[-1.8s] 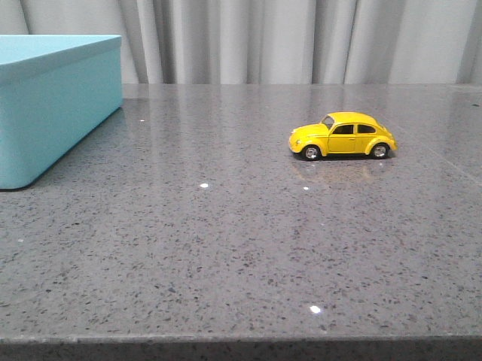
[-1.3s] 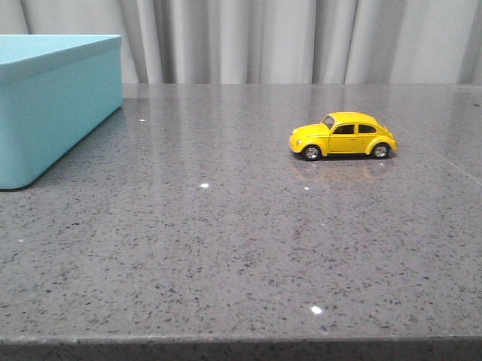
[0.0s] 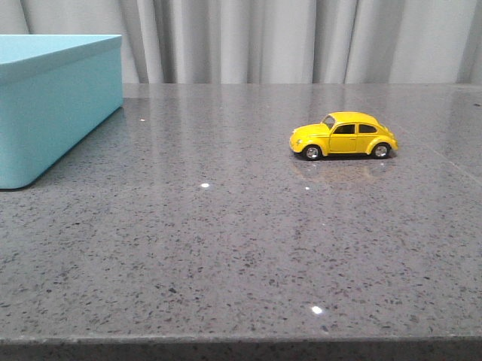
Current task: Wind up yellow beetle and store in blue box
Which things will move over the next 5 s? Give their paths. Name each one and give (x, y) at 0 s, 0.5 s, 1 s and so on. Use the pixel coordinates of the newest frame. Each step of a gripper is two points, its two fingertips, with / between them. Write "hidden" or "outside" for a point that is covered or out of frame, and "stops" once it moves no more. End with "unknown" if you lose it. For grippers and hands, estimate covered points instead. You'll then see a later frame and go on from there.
yellow toy beetle car: (343, 136) (343, 136) (343, 136) (343, 136) (343, 136) (342, 136) (345, 136) (397, 135) (422, 134) (292, 137) (118, 144)
robot's right gripper: outside outside outside (378, 25)/(432, 33) (317, 67)/(371, 76) (307, 114)/(359, 120) (307, 118)/(358, 123) (372, 119)/(427, 120) (424, 75)/outside outside outside

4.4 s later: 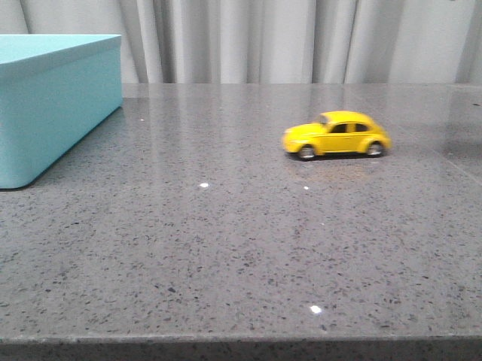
yellow toy beetle car: (337, 135) (114, 144) (124, 144) (124, 144) (124, 144) (124, 144) (123, 144) hidden hidden hidden hidden
robot's left gripper: outside outside outside outside (122, 14)/(138, 33) (141, 105)/(149, 130) (142, 126)/(148, 152) (147, 108)/(152, 123) outside outside outside

